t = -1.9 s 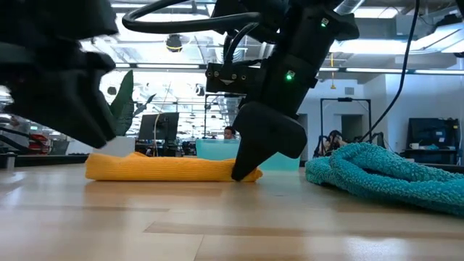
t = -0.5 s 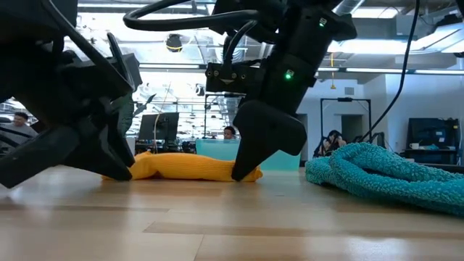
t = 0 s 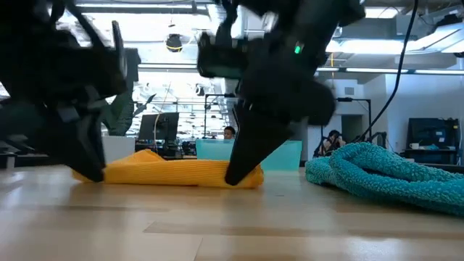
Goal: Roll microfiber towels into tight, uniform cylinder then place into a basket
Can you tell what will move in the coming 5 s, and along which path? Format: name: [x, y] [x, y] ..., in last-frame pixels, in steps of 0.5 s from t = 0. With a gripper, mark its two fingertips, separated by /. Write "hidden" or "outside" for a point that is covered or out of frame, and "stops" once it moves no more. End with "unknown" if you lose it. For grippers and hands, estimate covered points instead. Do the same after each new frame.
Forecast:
orange microfiber towel: [168, 172] [183, 165] [219, 173] [219, 170] [218, 168] [218, 166] [218, 166] [216, 164] [213, 162] [208, 161] [199, 160]
robot's left gripper: [94, 180]/[93, 180] [86, 146]/[85, 146] [144, 155]/[144, 155] [152, 163]/[152, 163] [149, 163]/[149, 164] [149, 164]/[149, 164] [145, 162]/[145, 162] [145, 160]/[145, 160] [142, 155]/[141, 155] [130, 154]/[130, 154] [123, 142]/[123, 142]
robot's right gripper: [234, 185]/[234, 184] [244, 163]/[243, 164] [255, 172]/[255, 172] [278, 178]/[278, 178] [274, 157]/[274, 157] [278, 164]/[278, 164] [276, 165]/[276, 165] [278, 162]/[278, 162] [276, 158]/[277, 158] [269, 157]/[270, 156] [268, 156]/[268, 155]

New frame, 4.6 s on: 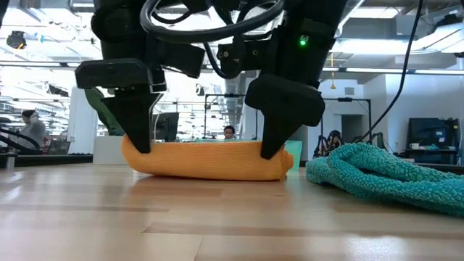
orange microfiber towel: [207, 160] [197, 160] [187, 160] [183, 161] [189, 163] [196, 166] [200, 167] [202, 166] [208, 164] stops
robot's left gripper: [127, 153]/[127, 154] [122, 141]/[122, 142] [121, 140]/[121, 141] [121, 140]/[120, 141] [115, 136]/[106, 142] [145, 147]/[138, 154] [148, 167]/[144, 173] [157, 165]/[155, 170] [153, 184]/[152, 189] [146, 187]/[145, 192] [143, 187]/[141, 191]
robot's right gripper: [268, 157]/[269, 156] [267, 156]/[267, 155] [252, 160]/[252, 160] [250, 172]/[250, 171] [255, 173]/[256, 173] [255, 173]/[256, 173] [256, 174]/[256, 174] [254, 169]/[255, 169] [248, 166]/[249, 165] [253, 154]/[258, 150] [270, 104]/[269, 94]

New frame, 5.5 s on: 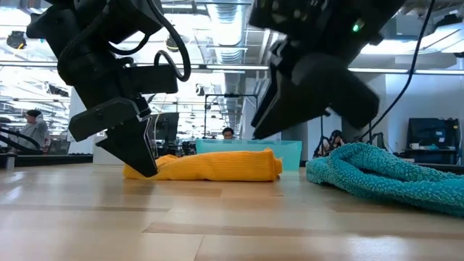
orange microfiber towel: [204, 166] [204, 166] [202, 168] [194, 169] [187, 170] [181, 171] [174, 172] [165, 171] [164, 168] [170, 160] [172, 160]
robot's left gripper: [139, 186]/[137, 191] [139, 186]/[137, 191] [139, 186]/[137, 191] [134, 181]/[132, 185] [110, 159]/[104, 164] [127, 122]/[125, 127] [133, 167]/[128, 171] [108, 173]/[100, 176] [105, 136]/[97, 139] [103, 142]/[94, 145] [85, 130]/[72, 133]
robot's right gripper: [256, 136]/[254, 124] [253, 155]/[252, 144] [250, 191]/[251, 178] [250, 184]/[250, 183] [236, 180]/[236, 179] [232, 185]/[232, 184] [246, 181]/[246, 181] [247, 162]/[248, 162] [243, 155]/[243, 156] [242, 144]/[242, 144] [242, 144]/[243, 145]

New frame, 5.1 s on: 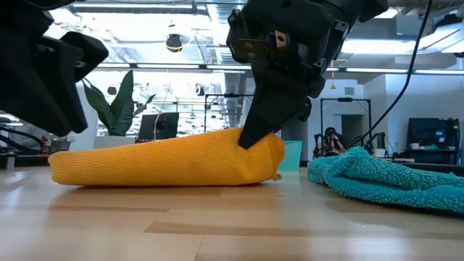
orange microfiber towel: [172, 160] [172, 160] [184, 162] [189, 160] [181, 158] [188, 156] [205, 159] [226, 166] [234, 171] [233, 172] [227, 172]
robot's left gripper: [86, 129]/[73, 132] [92, 132]/[69, 134] [107, 172]/[80, 189] [117, 171]/[110, 180] [77, 181]/[76, 182] [33, 135]/[30, 132] [89, 148]/[90, 146] [131, 151]/[132, 150] [128, 183]/[129, 183] [128, 183]/[129, 182] [124, 184]/[125, 183]
robot's right gripper: [242, 144]/[243, 145] [242, 144]/[242, 145] [242, 144]/[242, 144] [245, 144]/[245, 145] [259, 142]/[259, 143] [291, 125]/[290, 128] [280, 134]/[280, 134] [294, 167]/[294, 167] [300, 168]/[301, 169] [301, 172]/[302, 175] [293, 169]/[296, 173]

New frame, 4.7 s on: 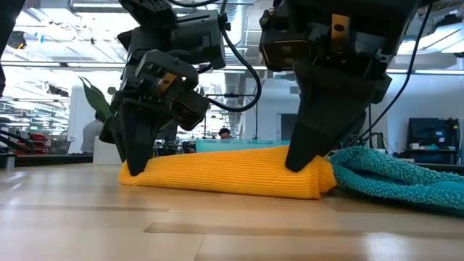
orange microfiber towel: [231, 173] [225, 171] [228, 163] [224, 171] [221, 176] [221, 175] [222, 174] [223, 174] [223, 173] [222, 173] [220, 175]
robot's left gripper: [126, 184]/[127, 183] [124, 184]/[124, 184] [123, 185]/[124, 184] [123, 185]/[124, 184] [124, 185]/[125, 184] [126, 187]/[127, 181] [139, 163]/[134, 163] [138, 125]/[125, 131] [151, 143]/[138, 155] [155, 167]/[145, 181] [143, 187]/[138, 192]
robot's right gripper: [297, 170]/[299, 174] [308, 169]/[310, 171] [283, 77]/[283, 84] [274, 160]/[275, 158] [286, 204]/[286, 202] [290, 207]/[290, 205] [289, 207]/[289, 205] [289, 207]/[289, 205] [287, 207]/[287, 205] stops

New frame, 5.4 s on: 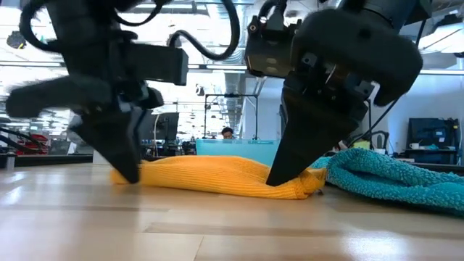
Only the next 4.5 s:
orange microfiber towel: [218, 176] [141, 173] [135, 171] [135, 171] [133, 173] [132, 175] [131, 175] [133, 175] [135, 175] [138, 173]
robot's left gripper: [123, 185]/[123, 185] [28, 176]/[27, 175] [35, 171]/[34, 171] [37, 170]/[36, 170] [36, 169]/[36, 169] [37, 168]/[37, 168] [34, 169]/[34, 169] [42, 172]/[39, 171] [50, 173]/[34, 170] [37, 145]/[5, 150]
robot's right gripper: [291, 210]/[289, 208] [361, 215]/[347, 216] [302, 164]/[289, 163] [261, 126]/[247, 120] [261, 154]/[227, 128] [249, 208]/[224, 174] [235, 204]/[229, 186] [233, 196]/[233, 195] [233, 200]/[234, 198] [227, 199]/[227, 198]

